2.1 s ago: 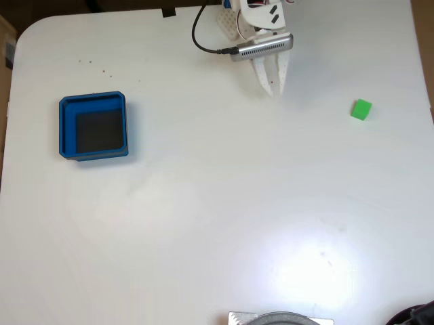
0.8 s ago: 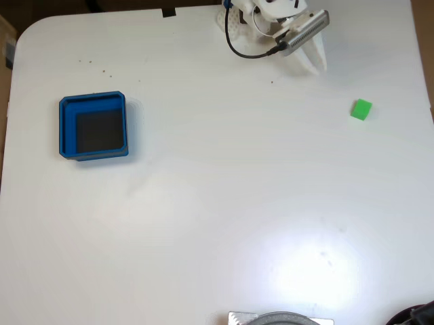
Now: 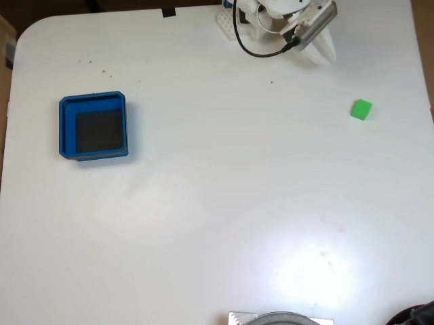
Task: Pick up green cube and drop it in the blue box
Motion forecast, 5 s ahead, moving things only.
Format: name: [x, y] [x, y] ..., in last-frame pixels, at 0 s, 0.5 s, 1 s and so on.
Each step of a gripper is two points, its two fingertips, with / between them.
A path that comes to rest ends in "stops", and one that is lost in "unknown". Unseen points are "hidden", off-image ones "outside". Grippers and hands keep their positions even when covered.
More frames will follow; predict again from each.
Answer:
white robot gripper: [329, 65]/[334, 62] [341, 69]/[346, 66] [352, 74]/[358, 70] [364, 78]/[370, 74] [371, 93]/[378, 88] [362, 103]/[369, 98] [359, 103]/[365, 96] [358, 103]/[366, 93] [353, 111]/[368, 93] [353, 111]/[366, 91] [352, 111]/[364, 90]

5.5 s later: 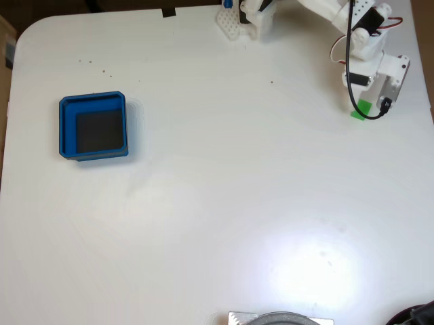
green cube: [361, 110] [361, 110] [361, 110] [362, 110] [362, 110] [362, 111] [362, 111] [362, 111] [361, 111] [353, 105] [346, 97]
white robot gripper: [352, 111]/[363, 89] [353, 115]/[363, 93] [354, 122]/[364, 99] [355, 123]/[364, 100] [356, 124]/[365, 101] [357, 126]/[365, 103] [358, 125]/[365, 104] [359, 124]/[365, 104] [360, 122]/[365, 104] [352, 114]/[357, 97] [345, 106]/[351, 90]

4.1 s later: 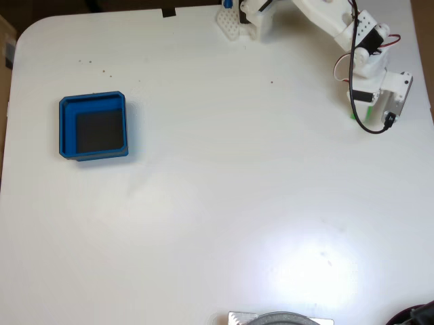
green cube: [361, 111] [351, 103] [348, 95] [363, 82] [344, 90] [282, 96] [207, 90] [144, 87] [126, 98] [108, 109] [92, 116]
white robot gripper: [360, 121]/[365, 104] [349, 113]/[356, 96] [347, 105]/[353, 88] [359, 89]/[369, 76] [337, 98]/[353, 88] [273, 102]/[290, 99] [199, 91]/[213, 96] [135, 83]/[147, 96] [117, 94]/[128, 107] [98, 104]/[108, 117] [82, 111]/[92, 124]

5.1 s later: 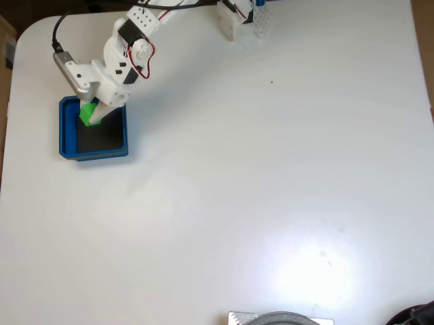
green cube: [90, 114] [90, 114] [83, 112] [87, 123] [90, 133] [90, 140] stops
white robot gripper: [81, 109]/[90, 123] [81, 109]/[90, 123] [74, 107]/[83, 121] [71, 110]/[80, 124] [69, 113]/[77, 127] [67, 112]/[76, 128] [66, 111]/[76, 128] [78, 102]/[88, 119] [96, 76]/[107, 93] [119, 53]/[131, 69] [144, 50]/[157, 64]

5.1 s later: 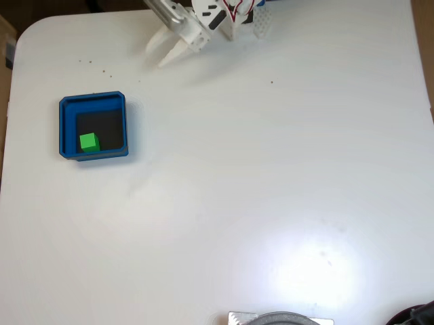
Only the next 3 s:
white robot gripper: [146, 52]/[159, 66] [148, 54]/[163, 66] [180, 76]/[201, 82] [235, 94]/[260, 92] [260, 97]/[285, 91] [270, 95]/[285, 91] [274, 94]/[285, 91]

